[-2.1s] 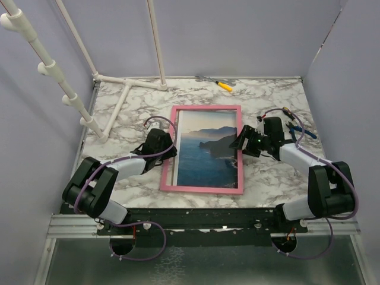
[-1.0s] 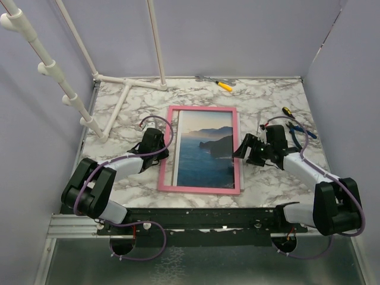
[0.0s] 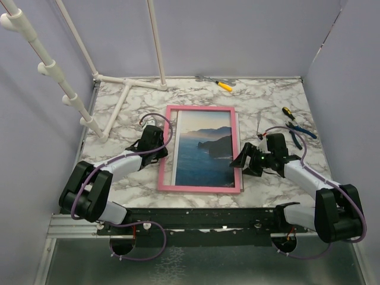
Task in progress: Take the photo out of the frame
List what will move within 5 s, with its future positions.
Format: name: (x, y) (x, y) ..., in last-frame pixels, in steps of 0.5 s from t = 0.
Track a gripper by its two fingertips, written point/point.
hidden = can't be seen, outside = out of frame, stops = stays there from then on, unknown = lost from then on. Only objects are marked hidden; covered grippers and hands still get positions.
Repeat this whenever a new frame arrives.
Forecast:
robot's left gripper: (163, 151)/(166, 150) (158, 151)/(171, 148) (165, 152)/(179, 149) (169, 148)/(182, 146) (155, 147)/(168, 143) (158, 149)/(166, 147) (156, 146)/(165, 143) (163, 144)/(176, 141) (179, 148)/(192, 146) (193, 150)/(206, 150) (196, 150)/(209, 150)

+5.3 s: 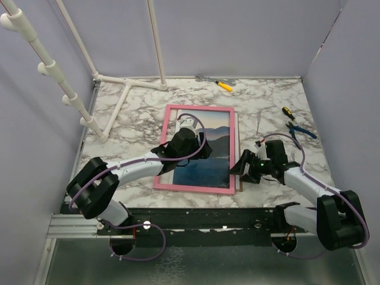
pink picture frame: (197, 149) (196, 148) (195, 146) (193, 145) (191, 143) stops
seascape photo: (205, 148) (204, 148) (202, 147) (201, 146) (199, 145) stops
brown backing board: (205, 150) (204, 149) (202, 148) (201, 147) (199, 146) stops
robot's left gripper: (199, 150)/(212, 150) (208, 157)/(218, 157) (209, 157)/(219, 157) (207, 159)/(211, 159) (213, 172)/(215, 172) (217, 176)/(218, 176) (217, 175)/(218, 176) (213, 171)/(215, 171) (207, 169)/(209, 170) (206, 170)/(208, 170) (205, 172)/(207, 172)
robot's right gripper: (229, 172)/(239, 179) (227, 171)/(237, 178) (225, 169)/(235, 177) (223, 167)/(232, 175) (220, 167)/(229, 175) (219, 166)/(227, 174) (215, 166)/(223, 174) (219, 165)/(227, 172) (225, 177)/(229, 180) stops

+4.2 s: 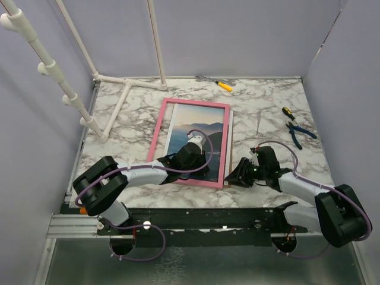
robot's left gripper: (207, 169)/(209, 169) (205, 172)/(207, 172) (205, 172)/(207, 172) (207, 171)/(209, 171) (207, 171)/(209, 171) (204, 167)/(214, 169) (211, 162)/(224, 166) (214, 157)/(225, 160) (214, 155)/(225, 158) (213, 155)/(223, 158) (210, 153)/(219, 156)
robot's right gripper: (225, 179)/(229, 182) (224, 178)/(228, 181) (224, 176)/(229, 180) (222, 175)/(226, 179) (221, 174)/(225, 178) (227, 169)/(232, 172) (230, 174)/(235, 177) (229, 174)/(230, 174) (226, 175)/(226, 175) stops

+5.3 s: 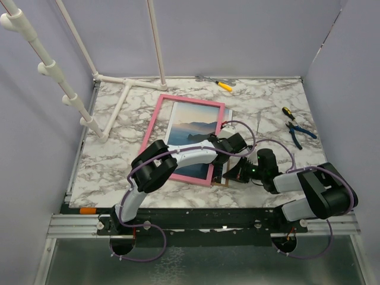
pink picture frame: (183, 138) (178, 136) (175, 135) stops
robot's left gripper: (206, 152)/(215, 156) (198, 151)/(206, 154) (199, 152)/(207, 153) (201, 150)/(208, 151) (202, 150)/(209, 151) (198, 151)/(210, 153) (188, 145)/(198, 146) (172, 151)/(178, 151) stops
robot's right gripper: (224, 175)/(224, 175) (224, 173)/(227, 175) (226, 175)/(230, 178) (225, 174)/(230, 178) (222, 177)/(228, 182) (223, 169)/(230, 174) (219, 173)/(227, 179) (217, 172)/(225, 179) (215, 170)/(222, 177) (218, 170)/(226, 176) (214, 168)/(222, 175)

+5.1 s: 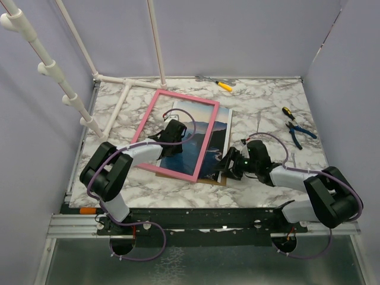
seascape photo: (196, 141) (195, 141) (195, 140) (195, 140) (195, 140) (196, 140) (196, 139) (196, 140) (198, 140) (208, 140) (222, 143)
robot's left gripper: (174, 149)/(179, 148) (174, 148)/(180, 148) (170, 151)/(182, 151) (183, 161)/(196, 158) (194, 175)/(199, 169) (195, 171)/(199, 163) (186, 160)/(192, 153) (181, 165)/(189, 159) (177, 162)/(187, 157) (176, 160)/(187, 156) (178, 155)/(191, 152)
robot's right gripper: (213, 168)/(221, 174) (210, 166)/(217, 173) (208, 163)/(216, 171) (207, 162)/(215, 169) (207, 161)/(214, 168) (208, 159)/(214, 164) (209, 162)/(212, 164) (209, 162)/(209, 162) (213, 159)/(213, 159) (227, 148)/(227, 148) (254, 149)/(254, 149)

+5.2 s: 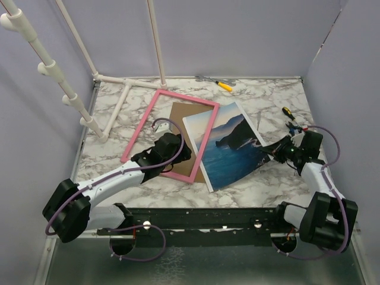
seascape photo: (226, 145) (227, 146) (227, 147) (236, 146) (253, 145) (264, 147) (271, 150) (274, 152) (276, 154) (274, 155) (273, 155)
robot's left gripper: (177, 154)/(190, 151) (178, 155)/(192, 153) (183, 157)/(196, 157) (197, 167)/(212, 170) (187, 159)/(203, 160) (168, 147)/(184, 144) (158, 143)/(173, 139) (146, 137)/(165, 131) (139, 129)/(157, 121) (137, 119)/(155, 114) (139, 121)/(156, 118)
robot's right gripper: (262, 149)/(262, 149) (259, 147)/(263, 152) (256, 154)/(259, 159) (263, 154)/(263, 154) (295, 143)/(295, 143) (307, 152)/(307, 152) (310, 150)/(315, 162) (306, 136)/(319, 156) (315, 119)/(328, 140) (260, 118)/(273, 130) (230, 144)/(244, 152)

